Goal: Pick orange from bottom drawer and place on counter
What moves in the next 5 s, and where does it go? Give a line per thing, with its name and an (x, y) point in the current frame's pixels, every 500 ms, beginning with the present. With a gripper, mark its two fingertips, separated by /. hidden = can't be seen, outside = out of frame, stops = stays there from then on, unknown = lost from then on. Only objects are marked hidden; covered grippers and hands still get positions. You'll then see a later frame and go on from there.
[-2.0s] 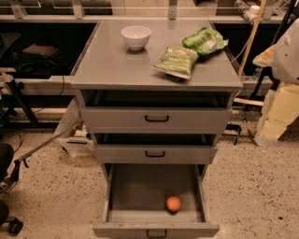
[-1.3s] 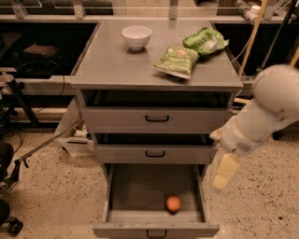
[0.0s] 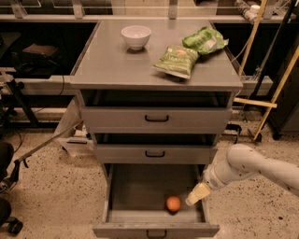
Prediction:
robot gripper: (188, 203)/(189, 190) (183, 201)/(186, 188) (178, 199)/(183, 187) (174, 196)/(182, 185) (172, 191)/(181, 180) (169, 188)/(178, 179) (165, 193)/(174, 183) (165, 201)/(175, 189) (167, 204)/(177, 192) (163, 208)/(175, 192) (163, 208)/(174, 193)

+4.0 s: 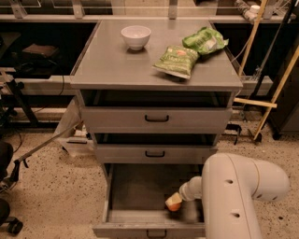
orange: (173, 204) (173, 204) (174, 204) (174, 203) (176, 202) (178, 199) (187, 193) (198, 185) (215, 172) (235, 156) (242, 148)
robot gripper: (167, 204)/(177, 192) (163, 208)/(175, 192) (163, 208)/(174, 193) (165, 206)/(174, 195) (168, 203)/(175, 196) (170, 200)/(177, 194) (178, 193)/(184, 186) (189, 186)/(194, 178) (206, 175)/(212, 163) (224, 159)/(232, 144) (230, 150)/(239, 134)

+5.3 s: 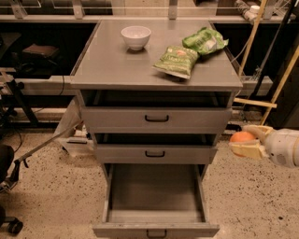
orange: (243, 144) (252, 90) (249, 56) (241, 31) (222, 31) (206, 44) (206, 58) (205, 58) (205, 58) (209, 59) (210, 60)
robot gripper: (230, 147)/(240, 131) (237, 93)/(247, 75) (234, 56)/(244, 42) (227, 27)/(234, 20) (210, 26)/(216, 21) (195, 39)/(200, 34) (195, 54)/(200, 48) (194, 55)/(199, 48) (194, 55)/(199, 48) (193, 58)/(201, 46) (190, 58)/(201, 44)

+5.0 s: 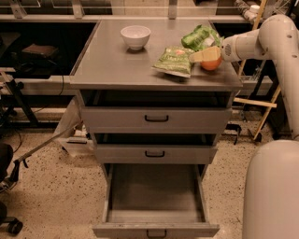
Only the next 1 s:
robot gripper: (190, 58)/(201, 44) (201, 46)/(211, 33) (230, 14)/(238, 7)

